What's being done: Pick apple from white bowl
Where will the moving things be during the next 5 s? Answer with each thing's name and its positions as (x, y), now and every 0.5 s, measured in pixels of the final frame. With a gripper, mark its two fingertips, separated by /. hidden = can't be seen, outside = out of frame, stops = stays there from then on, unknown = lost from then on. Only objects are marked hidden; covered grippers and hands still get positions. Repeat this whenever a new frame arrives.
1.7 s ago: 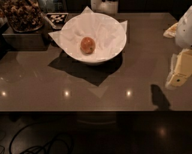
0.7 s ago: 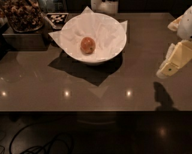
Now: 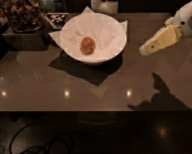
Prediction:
robot gripper with cream fingers: (142, 52)/(165, 23) (135, 53)/(157, 24) (129, 53)/(149, 25) (120, 55)/(137, 26) (115, 56)/(129, 26) (104, 53)/(121, 27) (100, 52)/(119, 28) (97, 52)/(117, 29) (91, 50)/(107, 31) (86, 48)/(100, 32) (82, 50)/(100, 30)

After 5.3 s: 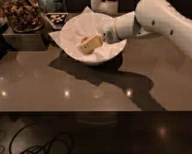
robot gripper with cream fingers: (79, 49)/(97, 29) (79, 48)/(98, 30) (81, 48)/(99, 32) (79, 48)/(96, 32) (76, 48)/(93, 33) (75, 49)/(92, 34) (76, 50)/(92, 34) (76, 50)/(93, 35) (79, 50)/(94, 36) (80, 50)/(92, 39) (81, 51)/(92, 41)

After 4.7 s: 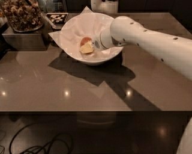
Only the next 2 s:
red apple: (87, 45) (88, 46) (93, 41) (100, 33) (107, 25)
white bowl: (92, 39) (91, 39) (93, 40) (97, 41) (100, 42)
white paper liner: (90, 36) (90, 36) (92, 38) (96, 39) (100, 40)
robot gripper with cream fingers: (80, 50)/(92, 40) (82, 51)/(92, 42) (87, 46)/(96, 37) (94, 38)/(102, 30) (101, 30)/(107, 22)

